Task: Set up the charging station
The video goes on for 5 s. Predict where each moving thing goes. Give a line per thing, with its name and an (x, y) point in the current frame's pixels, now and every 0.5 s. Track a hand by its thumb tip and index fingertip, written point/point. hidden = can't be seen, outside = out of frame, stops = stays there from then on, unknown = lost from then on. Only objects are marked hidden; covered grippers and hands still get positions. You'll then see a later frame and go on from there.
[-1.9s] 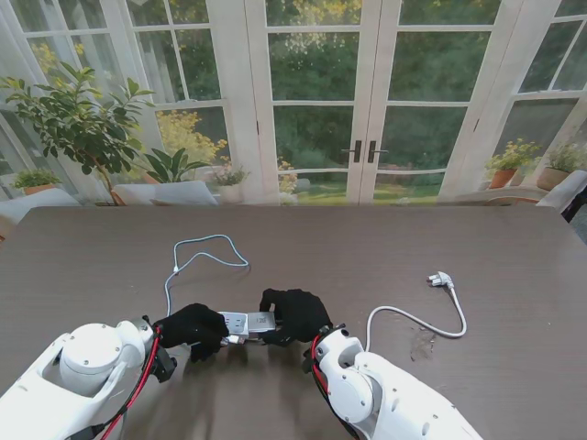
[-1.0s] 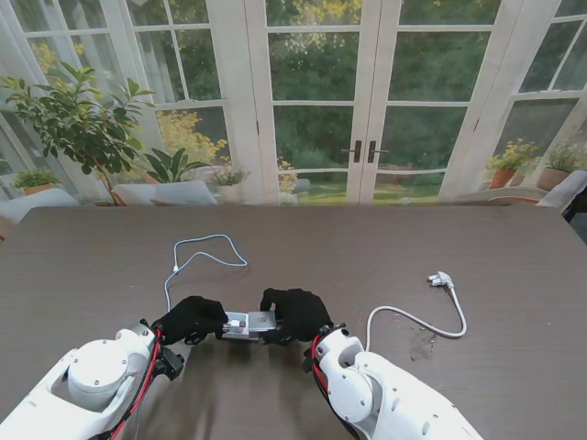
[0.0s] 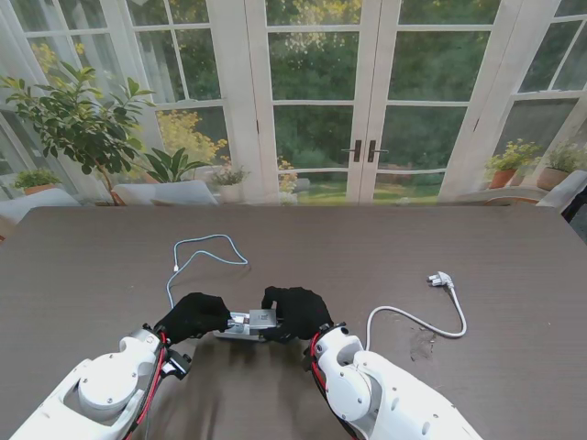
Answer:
left hand: (229, 324)/(230, 316) (231, 322)/(232, 315) (234, 321)/(234, 315) (235, 322)/(235, 315) (237, 321)/(237, 314) (239, 321)/(239, 312) stops

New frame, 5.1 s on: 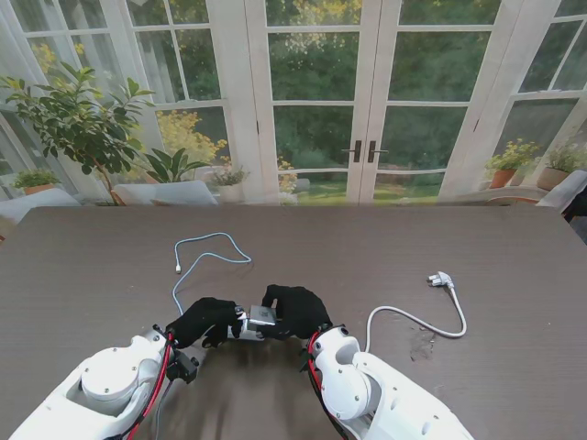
robot's left hand: (243, 323) (240, 330) (240, 328) (240, 329) (239, 331) (235, 332) (231, 326) (234, 321) (235, 324) (236, 321) (239, 321)

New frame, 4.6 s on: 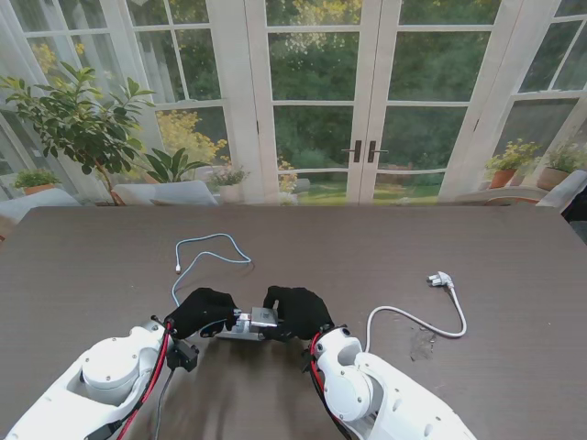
gray charger adapter: (264, 317) (265, 317) (264, 316) (263, 316) (262, 316) (259, 312) (258, 307) (258, 302) (258, 298) (253, 299) (251, 299)
left hand: (237, 320)/(238, 313) (238, 320)/(240, 312) (240, 319)/(243, 311) (241, 318)/(245, 310) (242, 317)/(247, 310) (242, 318)/(243, 308) (236, 311)/(236, 299) (228, 302)/(228, 290) (223, 295)/(223, 282) (222, 291)/(228, 279) (224, 290)/(232, 280)
right hand: (259, 331)/(267, 306) (259, 330)/(268, 306) (259, 329)/(268, 305) (257, 329)/(266, 305) (256, 329)/(266, 304) (252, 325)/(262, 300) (252, 321)/(262, 295) (252, 316)/(263, 290) (251, 313)/(262, 287) (247, 313)/(258, 288) (245, 313)/(255, 287)

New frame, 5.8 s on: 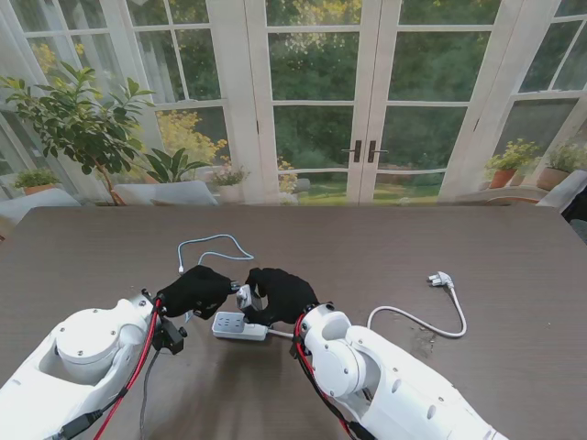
light blue USB cable: (212, 261) (212, 262) (212, 262) (210, 259) (209, 255) (208, 254) (208, 262) (210, 269) (211, 272) stops
left hand: (229, 291)/(237, 286) (231, 294)/(238, 289) (232, 292)/(239, 286) (224, 293)/(229, 284) (220, 293)/(223, 283) (211, 280)/(212, 266) (207, 278)/(210, 269) (213, 287)/(218, 278) (221, 305)/(228, 283) (223, 318)/(234, 294) (224, 325)/(233, 300)

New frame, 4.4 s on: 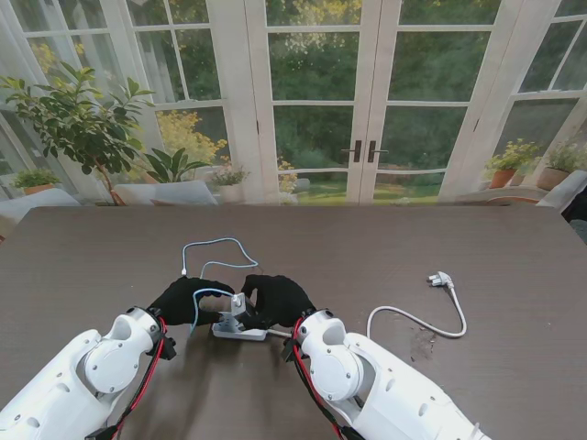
gray charger adapter: (242, 308) (242, 308) (239, 310) (235, 313) stops
left hand: (223, 317)/(234, 293) (224, 324)/(233, 300) (226, 328)/(232, 303) (226, 329)/(231, 304) (225, 331)/(229, 306) stops
right hand: (238, 320)/(245, 293) (238, 320)/(245, 293) (235, 323)/(243, 295) (231, 326)/(240, 298) (228, 327)/(238, 299) stops

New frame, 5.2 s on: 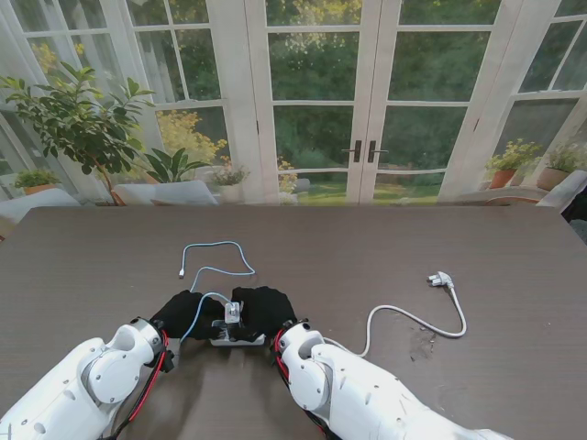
right hand: (228, 332)/(235, 302) (230, 332)/(236, 302) (229, 333)/(235, 302) (229, 332)/(234, 299) (229, 331)/(235, 296) (229, 331)/(235, 294) (229, 330)/(237, 294) (228, 326)/(237, 295) stops

